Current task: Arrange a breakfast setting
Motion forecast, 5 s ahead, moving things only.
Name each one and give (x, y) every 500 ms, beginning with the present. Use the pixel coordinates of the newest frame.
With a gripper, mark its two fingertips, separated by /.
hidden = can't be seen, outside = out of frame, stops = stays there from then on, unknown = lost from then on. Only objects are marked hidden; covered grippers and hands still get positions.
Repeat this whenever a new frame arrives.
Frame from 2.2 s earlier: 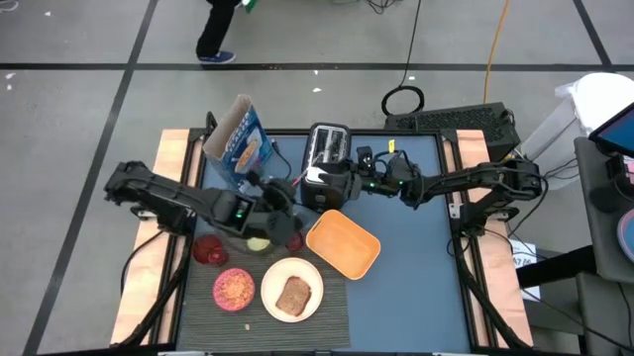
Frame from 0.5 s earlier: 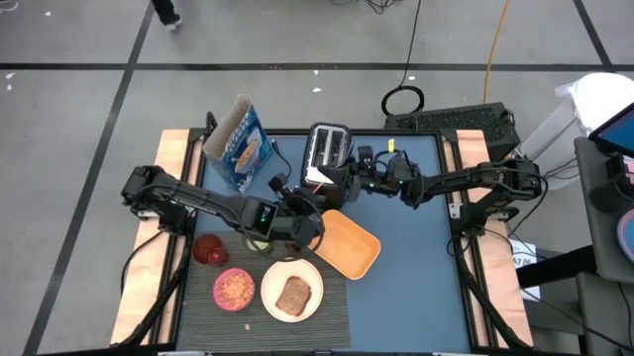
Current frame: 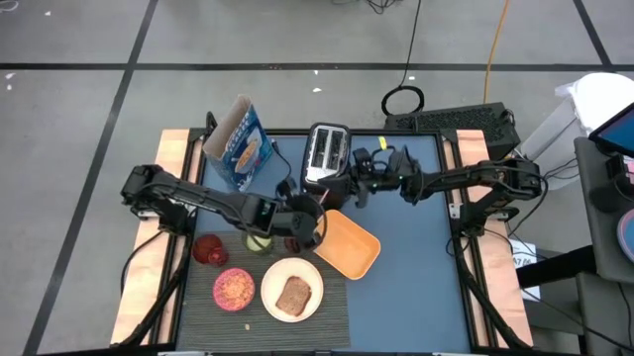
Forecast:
spoon with red handle: (335, 182) (337, 189) (342, 207) (347, 218) (350, 220) (352, 222) (352, 221) (353, 220) (353, 220) (353, 220) (346, 213)
robot's left gripper: (316, 200)/(320, 209) (313, 212)/(315, 222) (314, 213)/(316, 223) (330, 213)/(331, 222) (343, 222)/(343, 231) (347, 228)/(347, 237) (347, 230)/(348, 237) (347, 227)/(347, 228) (347, 226)/(347, 227) (347, 228)/(347, 228) (343, 224)/(343, 224)
robot's right gripper: (318, 181)/(318, 181) (322, 189)/(322, 189) (335, 211)/(335, 211) (345, 222)/(344, 222) (345, 223)/(345, 223) (349, 225)/(349, 225) (349, 225)/(349, 225) (349, 225)/(348, 225) (351, 227)/(345, 222) (355, 222)/(338, 207) (354, 217)/(336, 201)

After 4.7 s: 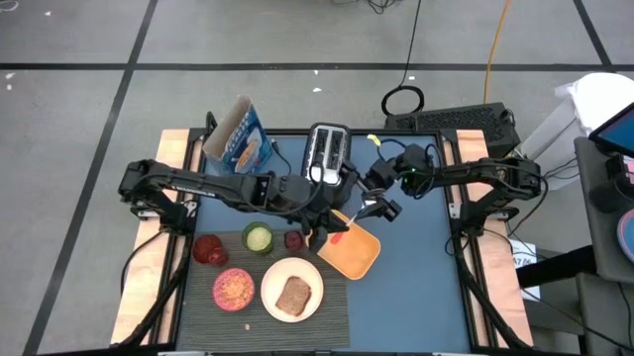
spoon with red handle: (353, 220) (341, 208) (280, 196) (250, 227) (224, 256) (214, 277) (204, 297) (201, 309) (203, 310) (207, 309) (210, 309)
robot's left gripper: (346, 228)/(346, 228) (337, 217)/(337, 217) (281, 206)/(281, 206) (238, 230)/(239, 230) (219, 273)/(219, 273) (204, 299)/(205, 299) (192, 319)/(193, 319) (185, 325)/(186, 325) (183, 324)/(184, 324) (188, 323)/(189, 323) (194, 323)/(195, 323)

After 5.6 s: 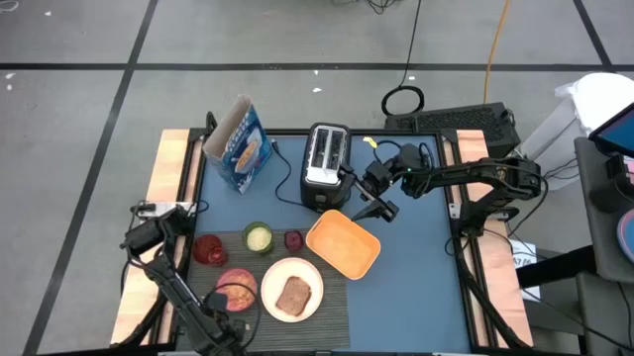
robot's left gripper: (204, 325)/(204, 325) (213, 319)/(214, 319) (214, 318)/(215, 318) (209, 316)/(217, 317) (214, 308)/(222, 310) (212, 312)/(220, 314) (206, 316)/(214, 318) (203, 315)/(211, 317) (210, 311)/(217, 315) (246, 260)/(250, 267) (255, 195)/(258, 204)

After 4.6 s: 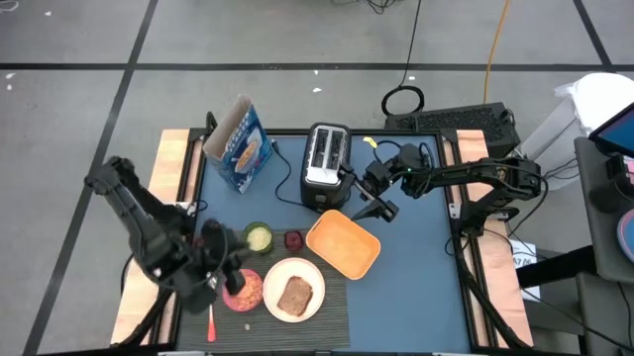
robot's left gripper: (250, 247)/(254, 254) (254, 185)/(257, 194) (234, 144)/(237, 154) (225, 147)/(228, 157) (222, 165)/(224, 173) (226, 174)/(228, 182) (237, 181)/(239, 189) stops
robot's right gripper: (350, 218)/(333, 202) (344, 210)/(329, 193) (344, 209)/(329, 192) (344, 209)/(329, 192) (344, 209)/(329, 192) (344, 209)/(329, 192) (344, 209)/(329, 192) (372, 192)/(357, 174) (411, 177)/(408, 170) (414, 181)/(414, 181) (399, 187)/(399, 187)

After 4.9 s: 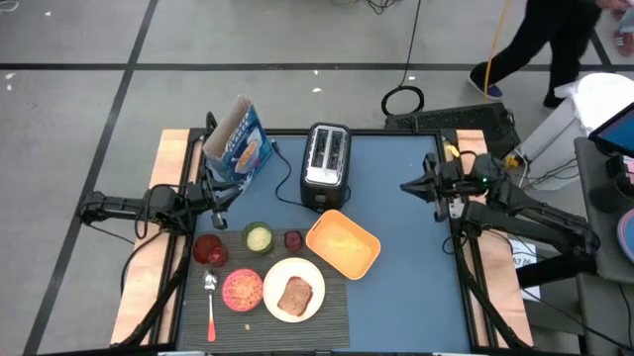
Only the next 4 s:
robot's right gripper: (401, 186)/(401, 186) (393, 186)/(393, 186) (393, 189)/(393, 188) (391, 199)/(391, 198) (393, 207)/(393, 207) (397, 211)/(397, 211) stops

